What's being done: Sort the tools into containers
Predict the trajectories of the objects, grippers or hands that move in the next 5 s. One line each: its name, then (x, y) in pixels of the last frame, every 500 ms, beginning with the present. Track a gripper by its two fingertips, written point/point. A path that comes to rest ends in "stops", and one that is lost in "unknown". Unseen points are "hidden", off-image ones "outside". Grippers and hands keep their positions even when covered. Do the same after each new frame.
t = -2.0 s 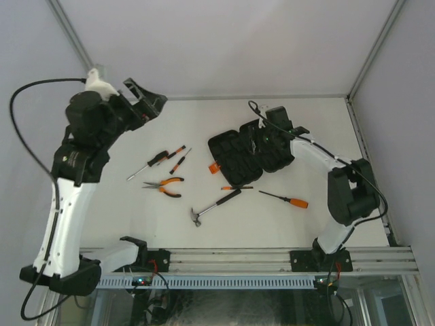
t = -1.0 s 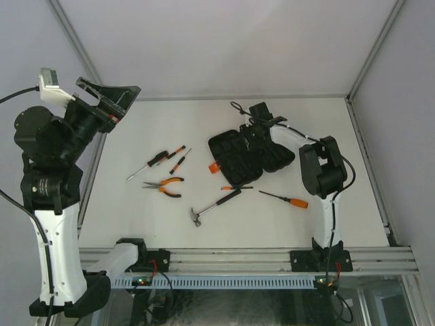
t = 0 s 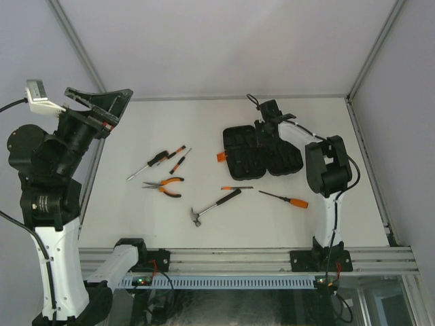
robot's left gripper: (120, 102)/(130, 88) (116, 102)/(126, 89) (115, 102)/(125, 89) (131, 115)/(142, 101) (141, 145)/(155, 132) (143, 156)/(158, 143) (146, 164)/(161, 151) (144, 166)/(161, 153) (144, 161)/(161, 149) (144, 160)/(160, 147) (141, 162)/(157, 149)
robot's right gripper: (260, 146)/(264, 145) (262, 149)/(266, 149) (267, 147)/(272, 147) (267, 144)/(272, 144) (258, 152)/(266, 151) (261, 156)/(266, 156) (258, 151)/(263, 150) (252, 133)/(264, 131) (233, 155)/(243, 146) (223, 175)/(229, 164) (217, 196)/(218, 183)

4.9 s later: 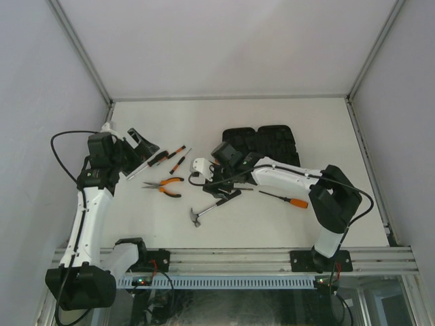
robot's left gripper: (141, 161)/(157, 148) (144, 165)/(160, 151) (143, 164)/(159, 151) (145, 166)/(159, 153) (144, 166)/(158, 153) (141, 172)/(156, 159) (147, 178)/(162, 165) (146, 176)/(162, 163) (141, 171)/(155, 157) (142, 170)/(154, 155) (170, 180)/(184, 169)
robot's right gripper: (216, 195)/(218, 182) (216, 198)/(216, 186) (219, 204)/(219, 193) (220, 205)/(220, 196) (222, 203)/(223, 199) (225, 210)/(227, 207) (225, 210)/(228, 207) (226, 210)/(228, 208) (227, 209)/(228, 207) (224, 208)/(226, 206) (222, 207)/(224, 206)

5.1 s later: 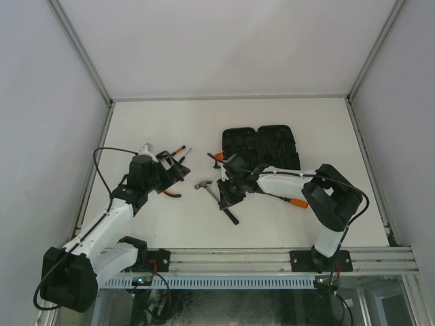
claw hammer: (218, 202) (219, 201) (219, 200) (219, 199) (219, 198) (221, 190) (221, 190) (220, 191) (239, 182) (258, 176) (274, 178)
robot's left gripper: (173, 180)/(188, 170) (187, 180)/(200, 171) (199, 181)/(207, 173) (203, 182)/(207, 179) (205, 182)/(207, 180) (206, 173)/(208, 171) (206, 172)/(208, 171) (206, 174)/(208, 173) (203, 165)/(208, 162) (206, 156)/(214, 153) (218, 165)/(226, 164)
robot's right gripper: (222, 207)/(224, 206) (222, 205)/(224, 204) (221, 203)/(223, 203) (221, 203)/(223, 202) (221, 204)/(223, 203) (216, 194)/(223, 191) (215, 187)/(224, 183) (216, 186)/(217, 185) (225, 181)/(226, 181) (265, 167)/(266, 167) (277, 172)/(277, 172)

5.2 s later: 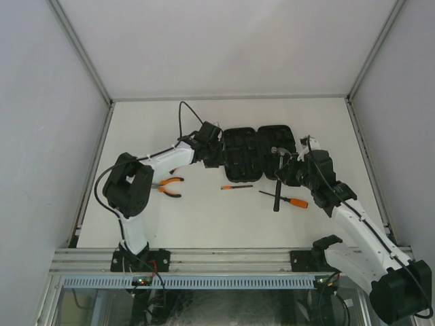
black tool case: (260, 153) (260, 155) (259, 157) (258, 161) (255, 166) (255, 170) stops
claw hammer: (280, 178) (280, 179) (280, 181) (279, 182) (277, 183) (274, 183) (266, 178) (250, 169) (241, 167) stops
orange and black utility knife: (237, 187) (237, 187) (237, 187) (237, 189) (235, 197) (236, 201) stops
robot's left gripper: (220, 166)/(227, 165) (222, 170)/(227, 169) (225, 169)/(226, 169) (221, 173)/(222, 173) (219, 181)/(219, 181) (219, 189)/(221, 189) (214, 188)/(222, 186) (196, 167)/(204, 165) stops
robot's right gripper: (278, 172)/(279, 172) (278, 175)/(279, 175) (278, 175)/(279, 176) (277, 176)/(278, 176) (274, 178)/(275, 178) (272, 179)/(273, 179) (265, 172)/(266, 172) (245, 162)/(246, 162) (238, 160)/(239, 159) (239, 165)/(240, 165) (239, 164)/(240, 163)

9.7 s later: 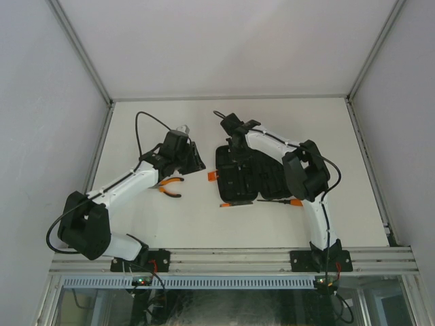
orange-handled screwdriver: (286, 202) (286, 202) (286, 202) (286, 202) (286, 202) (286, 202) (286, 203) (288, 214) (291, 220) (290, 219) (288, 210)
robot's right gripper: (241, 168)/(241, 168) (239, 164)/(240, 164) (240, 151)/(243, 151) (265, 162)/(271, 163) (282, 179)/(293, 182) (285, 184)/(301, 194) (279, 189)/(297, 199) (274, 198)/(293, 204) (282, 189)/(300, 199) (293, 197)/(309, 211) (285, 204)/(299, 215)

